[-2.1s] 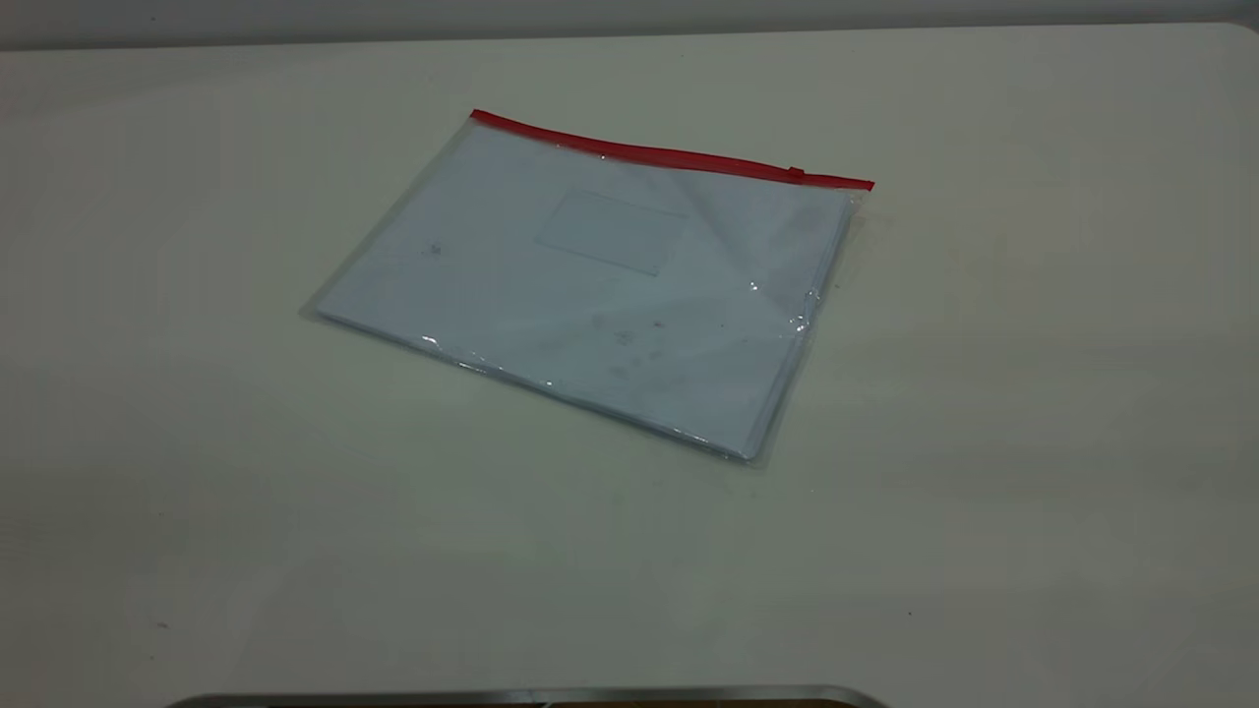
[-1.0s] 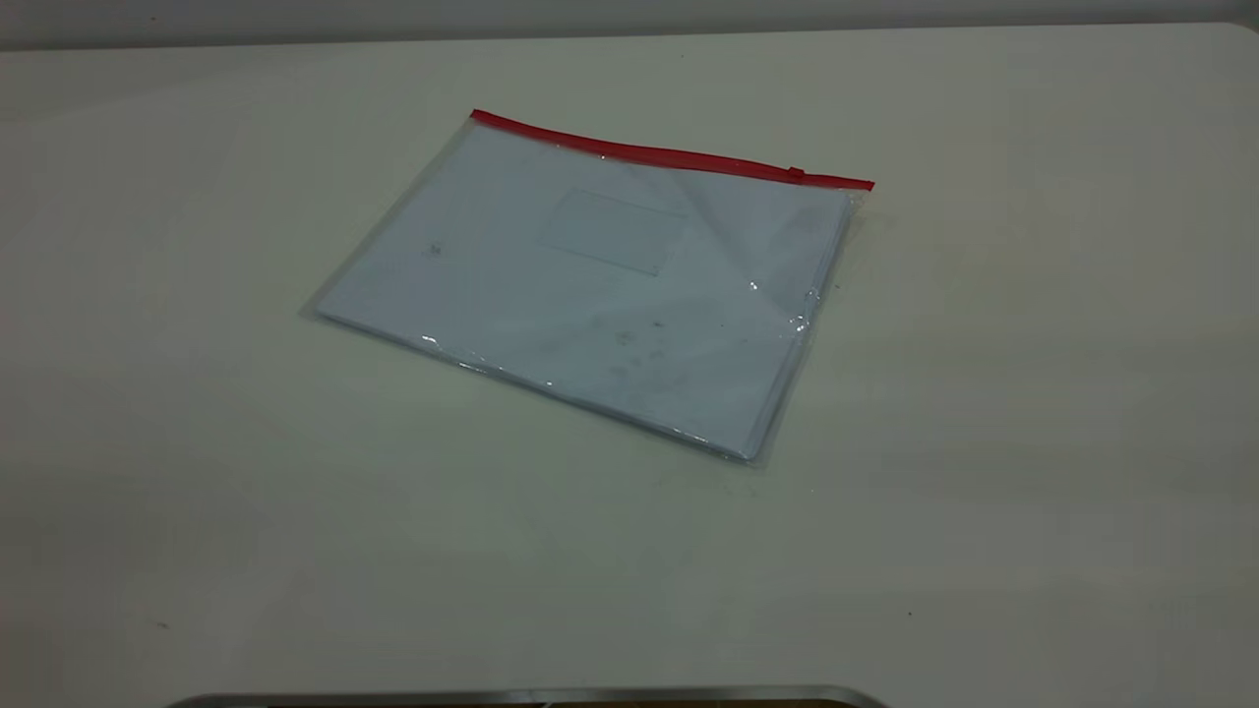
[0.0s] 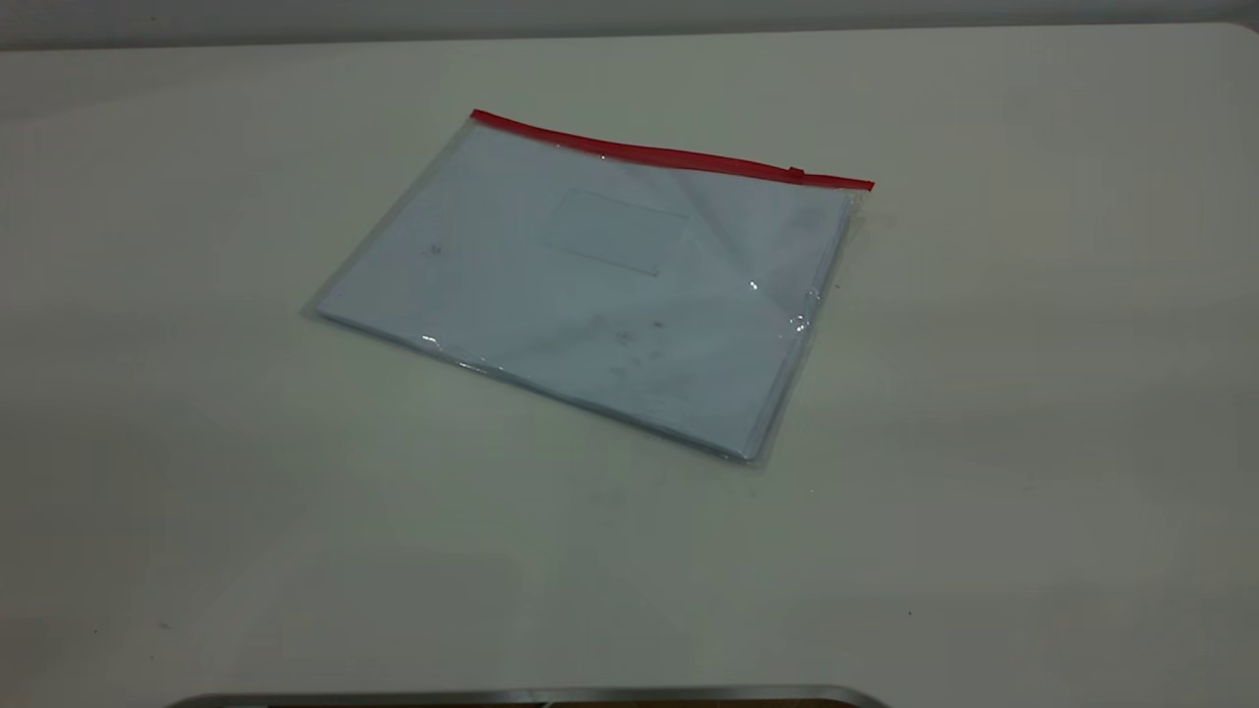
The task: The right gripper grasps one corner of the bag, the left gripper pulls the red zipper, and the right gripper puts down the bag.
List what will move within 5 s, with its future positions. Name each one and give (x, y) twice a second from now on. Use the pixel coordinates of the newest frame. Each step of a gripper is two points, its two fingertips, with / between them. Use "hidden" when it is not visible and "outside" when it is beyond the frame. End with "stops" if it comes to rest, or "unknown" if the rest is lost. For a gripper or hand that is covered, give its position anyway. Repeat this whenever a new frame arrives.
clear plastic bag with red zipper: (606, 277) (606, 277) (606, 277) (606, 277) (605, 276) (601, 274) (543, 312) (458, 369) (493, 350) (484, 344) (484, 344)
robot's left gripper: outside outside outside outside outside outside outside outside outside (543, 43)/(572, 39) (580, 89)/(602, 80)
robot's right gripper: outside outside (1049, 96)/(1125, 120) (885, 167)/(936, 191) (840, 190)/(881, 215) (765, 195)/(801, 215) (776, 199)/(779, 200) (630, 269)/(632, 270) (639, 178)/(640, 179) stops

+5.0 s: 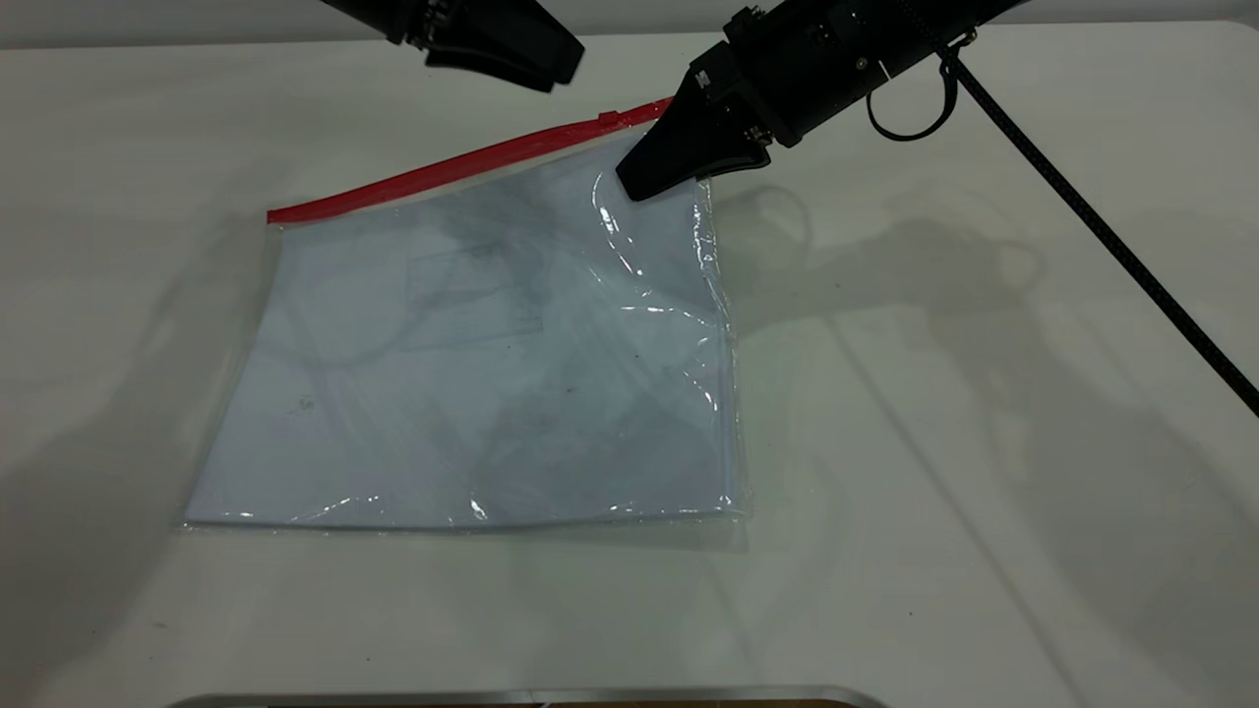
clear plastic bag with red zipper: (484, 344) (484, 344) (484, 344) (484, 344) (484, 343) (490, 338) (530, 314) (560, 294) (592, 270) (619, 259) (643, 253)
robot's left gripper: (576, 84)/(598, 75) (622, 119)/(644, 119) (634, 122)/(654, 122) (635, 147)/(654, 147) (647, 137)/(656, 138) (650, 134)/(652, 134) (660, 112)/(663, 112) (631, 104)/(633, 104) (562, 115)/(564, 115) (471, 156)/(473, 156) (384, 174)/(387, 174)
robot's right gripper: (632, 176)/(634, 177) (632, 176)/(635, 177) (632, 176)/(634, 177) (632, 176)/(634, 177) (633, 176)/(635, 176) (637, 174)/(640, 174) (675, 138)/(676, 139) (689, 115)/(690, 116) (736, 89)/(737, 90) (777, 84)/(779, 86) (799, 79)/(801, 81)

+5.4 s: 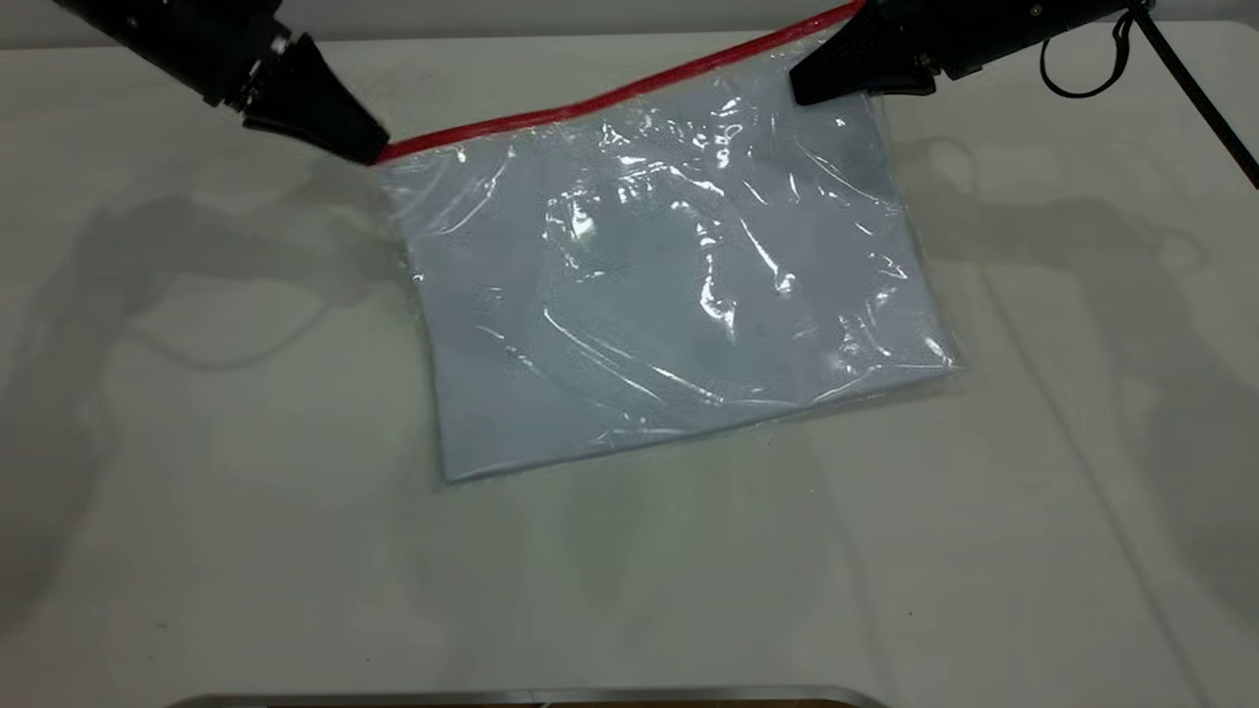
clear plastic bag with red zipper: (663, 248) (694, 295) stops
robot's left gripper: (389, 161)/(394, 160) outside outside outside outside outside outside outside outside outside outside
robot's right gripper: (805, 81)/(808, 83) (907, 121)/(961, 117) (1015, 72)/(1076, 73) outside outside outside outside outside outside outside outside

